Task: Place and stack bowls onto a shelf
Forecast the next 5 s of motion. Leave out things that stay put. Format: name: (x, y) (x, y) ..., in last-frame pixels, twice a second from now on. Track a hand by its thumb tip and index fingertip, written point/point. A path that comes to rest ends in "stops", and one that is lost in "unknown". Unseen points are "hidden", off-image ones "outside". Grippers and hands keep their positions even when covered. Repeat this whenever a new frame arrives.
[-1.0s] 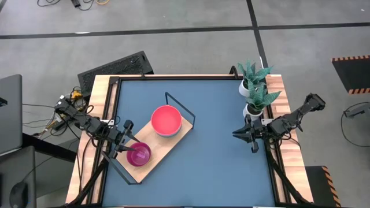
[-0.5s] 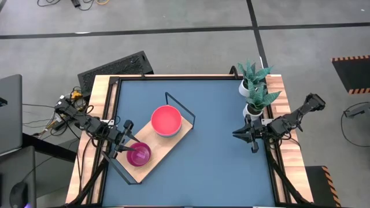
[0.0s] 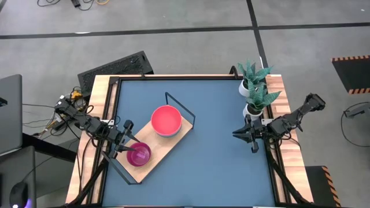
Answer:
human hand: outside outside outside outside outside outside outside outside (14, 207)/(21, 201) (4, 190)/(19, 182) (13, 188)/(23, 181)

